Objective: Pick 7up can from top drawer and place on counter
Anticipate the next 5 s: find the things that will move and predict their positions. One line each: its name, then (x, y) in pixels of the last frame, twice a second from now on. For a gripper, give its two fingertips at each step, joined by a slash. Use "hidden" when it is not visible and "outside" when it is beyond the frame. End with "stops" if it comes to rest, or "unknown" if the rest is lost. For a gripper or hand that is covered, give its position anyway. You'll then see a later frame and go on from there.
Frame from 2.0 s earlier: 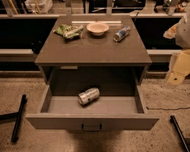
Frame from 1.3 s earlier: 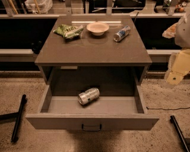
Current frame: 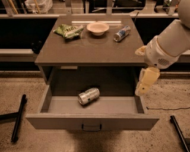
robot gripper with yellow fingers: (138, 94)/(136, 53) (126, 100)/(123, 63) (120, 103)/(116, 68) (116, 104)/(112, 70) (113, 105)/(108, 73) (111, 105)/(105, 73) (107, 104)/(101, 73) (101, 105)/(94, 77) (98, 105)/(90, 81) (95, 102)/(90, 85) (92, 100)/(89, 89)

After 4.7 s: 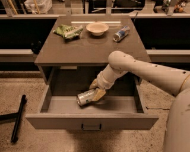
silver 7up can: (88, 97) (87, 98) (88, 98) (91, 96) (96, 92) (100, 85) (104, 78) (107, 70) (107, 62) (105, 52) (99, 46)
robot gripper with yellow fingers: (93, 100)/(90, 88) (92, 101)/(89, 89) (93, 101)/(90, 89) (96, 100)/(93, 87) (102, 96)/(99, 83) (106, 89)/(104, 75) (110, 82)/(108, 67) (113, 75)/(111, 59) (113, 66)/(112, 51) (111, 57)/(111, 42) (104, 50)/(106, 37)

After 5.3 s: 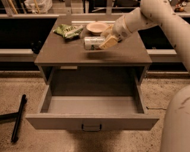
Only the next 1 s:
silver 7up can: (95, 43) (91, 45) (89, 47)
robot gripper with yellow fingers: (99, 47)/(101, 35) (95, 48)/(97, 36) (94, 50)/(95, 37)

